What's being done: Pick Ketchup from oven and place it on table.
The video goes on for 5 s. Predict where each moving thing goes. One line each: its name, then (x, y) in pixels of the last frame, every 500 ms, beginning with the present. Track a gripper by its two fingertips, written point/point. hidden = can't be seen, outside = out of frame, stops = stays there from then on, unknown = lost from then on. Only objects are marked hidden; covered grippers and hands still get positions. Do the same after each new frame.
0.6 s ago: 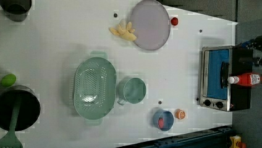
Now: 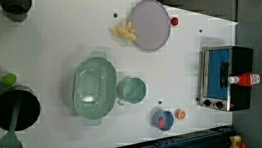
red ketchup bottle: (246, 79) (246, 79) (246, 79) (246, 79) (246, 78) (246, 77) (250, 75) (257, 71) (253, 65) (241, 58) (184, 78)
black robot gripper: outside outside outside outside outside (253, 72)/(251, 85) outside outside outside (241, 46)/(252, 63) (182, 69)/(192, 81)

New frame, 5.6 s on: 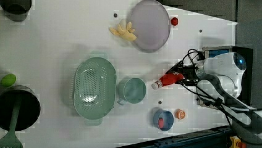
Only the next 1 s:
black robot gripper: (167, 73)/(176, 83) (167, 70)/(176, 83) (203, 57)/(209, 75)

